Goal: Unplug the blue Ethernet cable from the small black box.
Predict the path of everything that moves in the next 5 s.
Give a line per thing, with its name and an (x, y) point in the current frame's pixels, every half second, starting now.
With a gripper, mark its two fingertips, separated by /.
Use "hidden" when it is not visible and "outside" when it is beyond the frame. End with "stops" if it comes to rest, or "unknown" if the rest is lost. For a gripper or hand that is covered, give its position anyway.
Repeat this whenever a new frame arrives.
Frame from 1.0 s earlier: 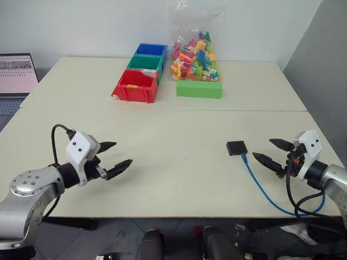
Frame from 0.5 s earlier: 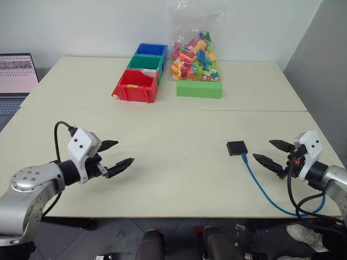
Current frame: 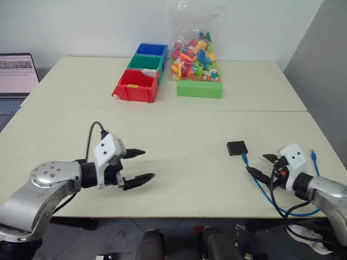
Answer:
small black box: (237, 148) (237, 148) (235, 149) (193, 146) (177, 155) (171, 158) (168, 160) (168, 168) (170, 166) stops
blue Ethernet cable: (288, 192) (288, 192) (290, 192) (270, 170) (258, 166) (254, 165) (251, 164) (252, 167) stops
left gripper: (145, 152)/(155, 174) (157, 154)/(164, 179) (153, 154)/(162, 176) (160, 151)/(166, 164) (163, 154)/(167, 164) (166, 154)/(169, 162) (167, 155)/(169, 161) (169, 163)/(170, 169) (170, 162)/(171, 170) (171, 161)/(173, 169) (171, 161)/(173, 168)
right gripper: (262, 155)/(246, 167) (252, 160)/(236, 163) (246, 157)/(243, 159) (205, 141)/(204, 145) (189, 144)/(189, 149) (183, 146)/(184, 151) (178, 146)/(180, 153) (185, 140)/(188, 165) (189, 146)/(186, 166) (184, 148)/(181, 165) (182, 153)/(181, 163)

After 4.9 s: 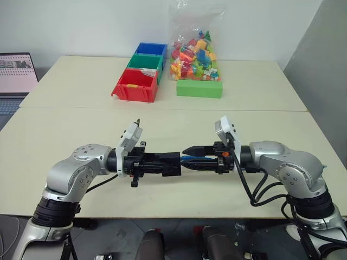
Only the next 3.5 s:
small black box: (170, 164) (169, 165) (164, 163) (155, 150) (131, 130) (112, 124) (111, 127) (111, 127)
blue Ethernet cable: (254, 167) (254, 170) (259, 171) (269, 166) (275, 163) stops
left gripper: (171, 161)/(173, 168) (170, 161)/(172, 169) (165, 159)/(166, 166) (155, 146)/(158, 152) (131, 127)/(136, 131) (110, 122)/(117, 125) (99, 132)/(123, 133) (97, 138)/(117, 147)
right gripper: (182, 152)/(181, 164) (184, 158)/(183, 162) (196, 155)/(195, 159) (208, 132)/(207, 135) (208, 112)/(201, 123) (190, 117)/(179, 138) (185, 122)/(175, 143) (210, 126)/(200, 145)

